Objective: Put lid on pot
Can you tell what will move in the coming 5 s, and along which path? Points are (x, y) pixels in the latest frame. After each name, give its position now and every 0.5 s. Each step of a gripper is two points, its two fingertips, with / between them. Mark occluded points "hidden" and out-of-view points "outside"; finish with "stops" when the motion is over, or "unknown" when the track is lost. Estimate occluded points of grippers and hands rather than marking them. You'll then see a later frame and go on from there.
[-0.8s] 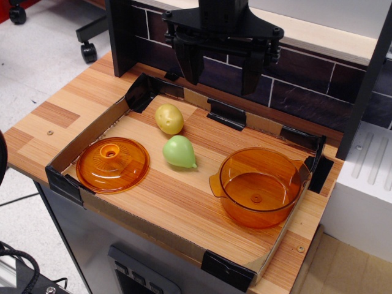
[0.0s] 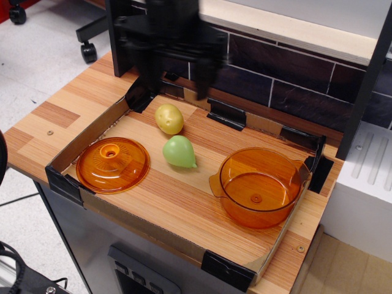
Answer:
transparent orange lid: (113, 165) (113, 165) (113, 165) (114, 165) (115, 165) (117, 166) (130, 152) (145, 135) (182, 126) (233, 139) (257, 158)
black robot gripper: (152, 90)/(202, 100) (121, 101)/(165, 112) (89, 112)/(127, 125) (81, 125)/(115, 138) (89, 139)/(120, 152) (97, 153)/(126, 165) (111, 142)/(138, 153) (127, 126)/(153, 133) (164, 116)/(189, 123) (217, 130)/(243, 138) (242, 150)/(269, 158)

